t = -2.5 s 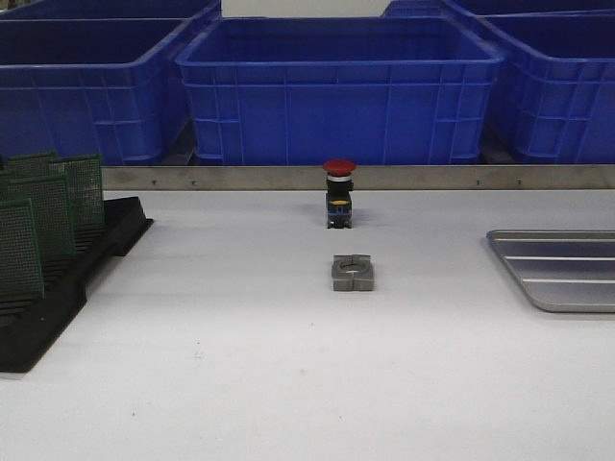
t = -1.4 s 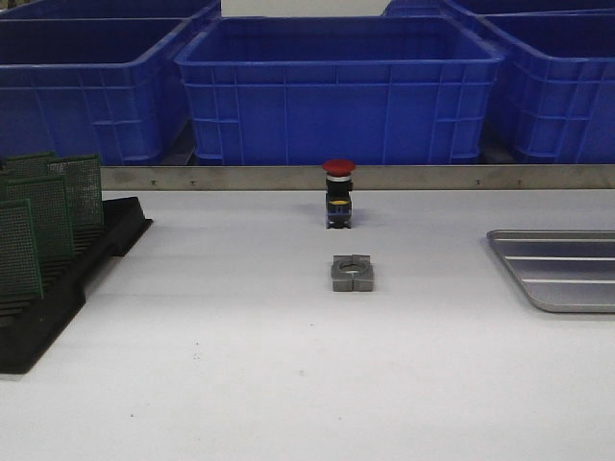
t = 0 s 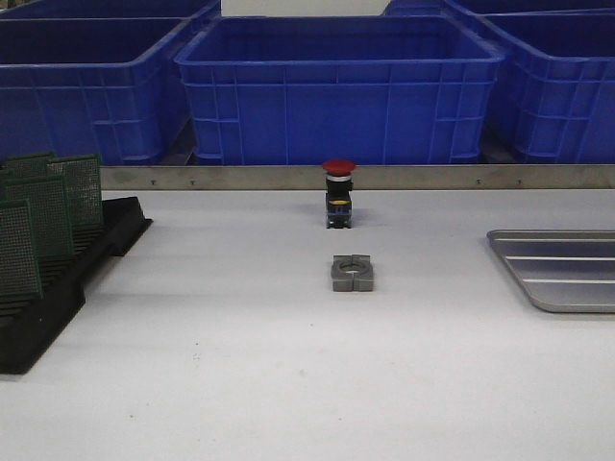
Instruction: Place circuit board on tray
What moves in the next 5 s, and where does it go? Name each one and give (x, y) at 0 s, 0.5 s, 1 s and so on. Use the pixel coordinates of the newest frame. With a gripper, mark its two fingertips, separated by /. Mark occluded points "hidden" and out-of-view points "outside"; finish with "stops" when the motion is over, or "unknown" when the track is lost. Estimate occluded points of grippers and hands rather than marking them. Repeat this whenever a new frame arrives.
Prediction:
green perforated circuit board: (4, 250) (7, 238) (9, 226) (36, 202) (159, 131) (277, 74) (325, 52) stops
robot's left gripper: outside outside (4, 221)/outside (4, 172)/(3, 172) (165, 113)/(164, 113) (304, 34)/(304, 34) stops
robot's right gripper: outside outside outside outside outside outside outside outside outside (479, 37)/(519, 17) (365, 48)/(395, 26)

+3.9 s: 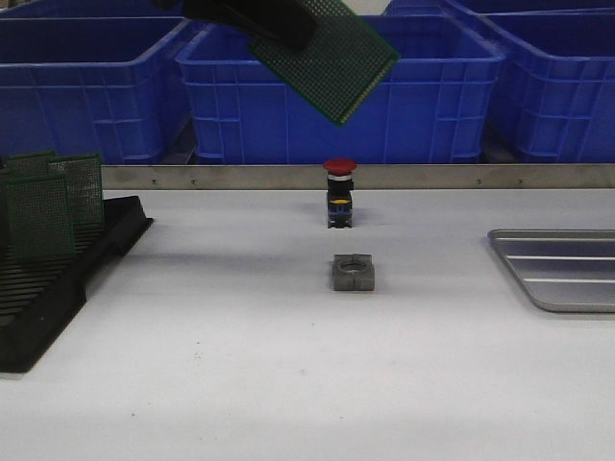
green perforated circuit board: (325, 52) (324, 52) (324, 52) (318, 56) (371, 71) (501, 152) (540, 235) (542, 257) stops
robot's right gripper: outside (524, 34)/(572, 20) (381, 48)/(412, 24) (339, 81)/(349, 75) (357, 96)/(357, 96) (523, 167)/(523, 167) (552, 250)/(572, 256) (582, 174)/outside (609, 66)/outside outside outside

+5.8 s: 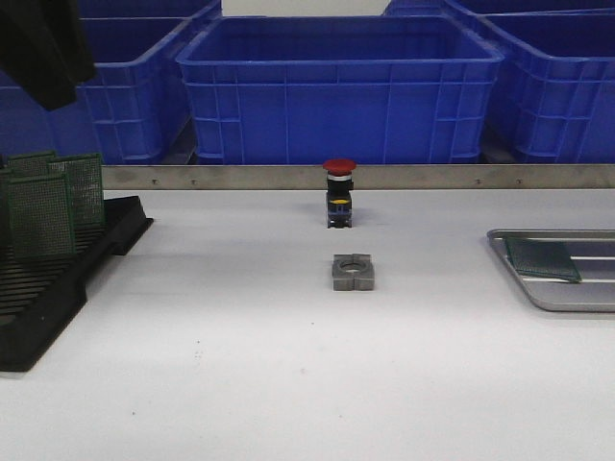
green perforated circuit board: hidden hidden hidden hidden hidden hidden hidden hidden (96, 146) (213, 116) (261, 104)
robot's left gripper: (79, 72)/(65, 90) outside outside outside outside outside outside outside (131, 84)/(131, 84) (238, 82)/(237, 82) (264, 57)/(263, 58)
robot's right gripper: outside outside outside outside outside outside outside outside outside outside (459, 67)/(488, 42)

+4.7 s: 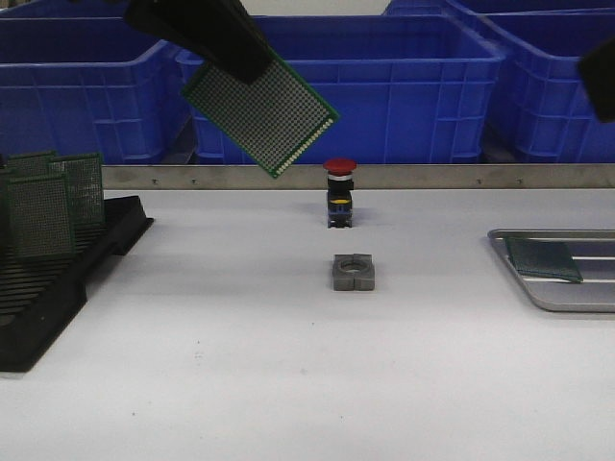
green perforated circuit board: (260, 105) (261, 104) (262, 103) (265, 100) (358, 137) (545, 192) (551, 259) stops
robot's left gripper: (258, 64)/(258, 64) (264, 57)/(264, 57) (264, 57)/(264, 57) (275, 44)/(271, 47) (285, 30)/(275, 43) (286, 27)/(278, 41) (288, 24)/(281, 37) (283, 20)/(282, 22) outside outside outside
robot's right gripper: outside (382, 81)/(412, 53) (288, 109)/(307, 98) (290, 111)/(291, 111) (383, 151)/(383, 151) (556, 205)/(557, 205) (558, 226)/(611, 242) (586, 151)/(596, 153) outside outside outside

